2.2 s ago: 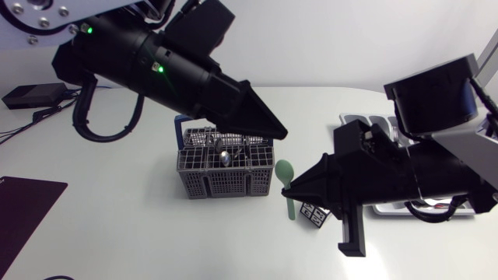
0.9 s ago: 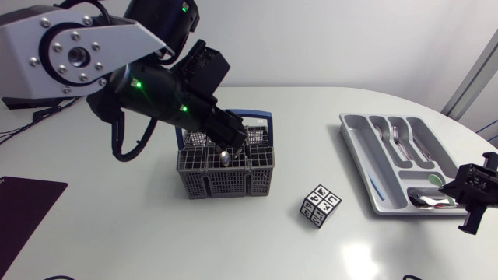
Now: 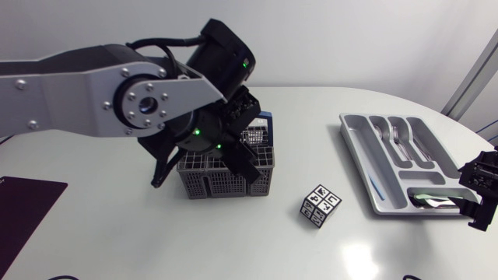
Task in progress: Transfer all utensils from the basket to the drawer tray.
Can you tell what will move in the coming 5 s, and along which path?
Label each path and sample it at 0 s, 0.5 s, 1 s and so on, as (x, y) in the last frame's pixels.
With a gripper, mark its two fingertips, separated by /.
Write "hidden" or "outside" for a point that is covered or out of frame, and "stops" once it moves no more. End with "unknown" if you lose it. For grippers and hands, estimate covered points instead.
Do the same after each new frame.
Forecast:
metal teaspoon: hidden hidden hidden hidden hidden hidden (278, 177) (282, 179) (286, 180) (288, 177) (333, 183)
robot's left gripper: (235, 143)/(249, 158) (234, 146)/(245, 159) (232, 146)/(240, 156) (237, 148)/(238, 150) (234, 134)/(235, 134) (228, 110)/(228, 111) (244, 129)/(244, 129) (269, 158)/(270, 159) (274, 161)/(274, 162) (271, 160)/(276, 164) (258, 129)/(274, 139)
robot's right gripper: (447, 201)/(457, 173) (415, 203)/(428, 170) (399, 205)/(411, 170) (396, 209)/(409, 173) (391, 211)/(403, 175) (375, 211)/(389, 174) (331, 190)/(348, 150) (284, 196)/(298, 163) (280, 184)/(285, 171) (283, 183)/(283, 182) (327, 191)/(327, 191)

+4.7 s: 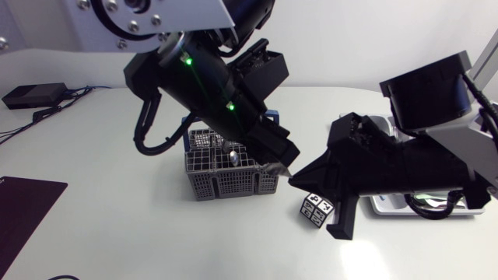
metal teaspoon: (289, 176) (362, 188) (427, 186) (448, 186) (443, 195) (437, 201) stops
robot's left gripper: (269, 149)/(282, 159) (251, 124)/(268, 133) (230, 113)/(247, 120) (217, 122)/(233, 130) (212, 126)/(228, 135) (209, 138)/(223, 148) (208, 149)/(222, 159) (199, 149)/(213, 160) (190, 152)/(203, 162) (188, 154)/(200, 164) (189, 157)/(201, 167)
robot's right gripper: (290, 185)/(290, 184) (359, 195)/(359, 195) (427, 192)/(427, 192) (445, 192)/(445, 191) (440, 199)/(441, 195) (431, 186)/(440, 162) (351, 175)/(364, 149) (277, 160)/(298, 143) (247, 149)/(269, 142) (246, 149)/(259, 145) (251, 147)/(254, 146)

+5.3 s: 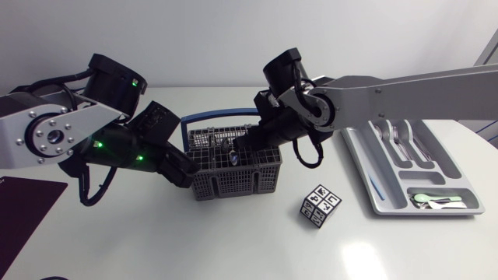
metal teaspoon: hidden hidden (250, 131) (324, 127) (396, 156) (450, 192) (442, 201) stops
robot's left gripper: (189, 159)/(201, 168) (189, 159)/(202, 169) (189, 159)/(202, 169) (189, 160)/(201, 170) (195, 159)/(207, 170) (197, 158)/(210, 169) (207, 152)/(220, 163) (220, 147)/(234, 157) (229, 153)/(241, 159) (236, 158)/(241, 160) (239, 157)/(239, 157)
robot's right gripper: (251, 145)/(252, 144) (246, 138)/(247, 138) (245, 114)/(246, 114) (321, 97)/(322, 97) (415, 147)/(416, 147) (439, 177)/(440, 177) (426, 190)/(453, 183) (401, 175)/(433, 163) (383, 173)/(414, 161) (382, 174)/(413, 162) (380, 176)/(411, 163)

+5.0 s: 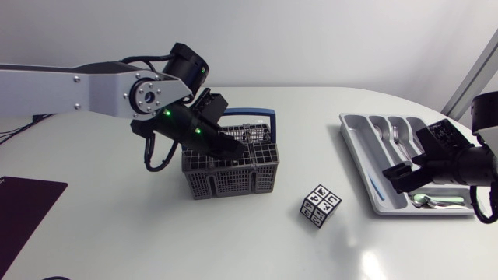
round-bowled metal spoon: hidden (222, 142) (238, 161) (265, 193) (281, 227) (286, 238) (291, 236) (298, 232) (370, 179) (422, 174) (436, 188)
robot's left gripper: (239, 157)/(239, 157) (230, 144)/(230, 144) (224, 124)/(224, 124) (266, 188)/(266, 188) (281, 243)/(281, 244) (284, 250)/(284, 250) (285, 252)/(285, 253) (280, 192)/(289, 216) (226, 122)/(241, 133) (204, 133)/(220, 144) (193, 141)/(209, 152)
robot's right gripper: (380, 176)/(411, 163) (375, 175)/(407, 161) (348, 167)/(375, 144) (300, 210)/(313, 166) (286, 257)/(286, 215) (284, 249)/(283, 235) (282, 251)/(282, 248) (289, 251)/(289, 251) (364, 187)/(364, 187) (427, 178)/(427, 178) (439, 193)/(439, 193)

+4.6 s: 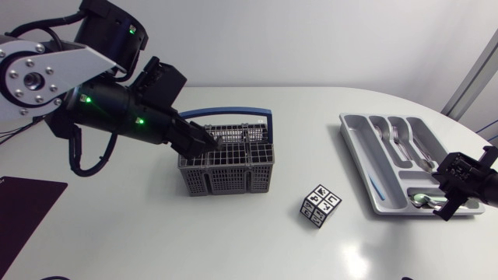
round-bowled metal spoon: (432, 173) (437, 191) (441, 202) stops
metal teaspoon: (220, 152) (220, 152) (220, 152) (220, 152) (220, 152) (220, 152) hidden hidden hidden hidden (216, 142)
robot's left gripper: (201, 136)/(218, 146) (191, 141)/(207, 152) (182, 143)/(199, 154) (175, 153)/(191, 165) (171, 160)/(185, 174) (172, 158)/(184, 174) (172, 155)/(183, 170) (174, 157)/(185, 171) (174, 162)/(184, 177) stops
robot's right gripper: (432, 178)/(432, 178) (439, 195)/(442, 192) (435, 206)/(454, 182) (337, 185)/(359, 159) (268, 162)/(294, 143) (235, 147)/(265, 132) (205, 151)/(236, 142) (206, 146)/(227, 141) (213, 143)/(217, 142) (214, 145)/(215, 145) (212, 135)/(213, 134)

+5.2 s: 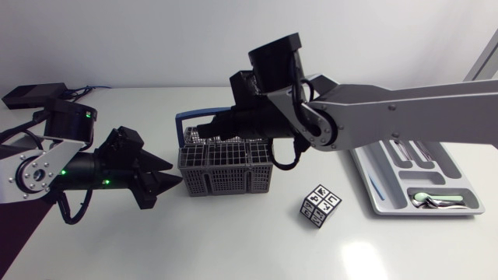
metal teaspoon: (216, 142) (235, 110) (297, 104) (359, 106) (419, 146) (442, 171) (439, 184) (436, 198) stops
robot's left gripper: (173, 165)/(183, 180) (176, 167)/(185, 182) (179, 171)/(188, 184) (179, 167)/(189, 180) (178, 163)/(189, 176) (176, 159)/(188, 172) (168, 153)/(180, 166) (161, 151)/(174, 165) (152, 151)/(168, 168) (140, 149)/(162, 167) (122, 154)/(153, 170)
robot's right gripper: (211, 126)/(212, 126) (233, 95)/(233, 95) (290, 66)/(290, 66) (364, 95)/(364, 95) (425, 139)/(426, 139) (451, 172)/(452, 172) (441, 194)/(445, 192) (422, 194)/(451, 176) (347, 172)/(379, 150) (324, 157)/(360, 139) (339, 152)/(379, 137)

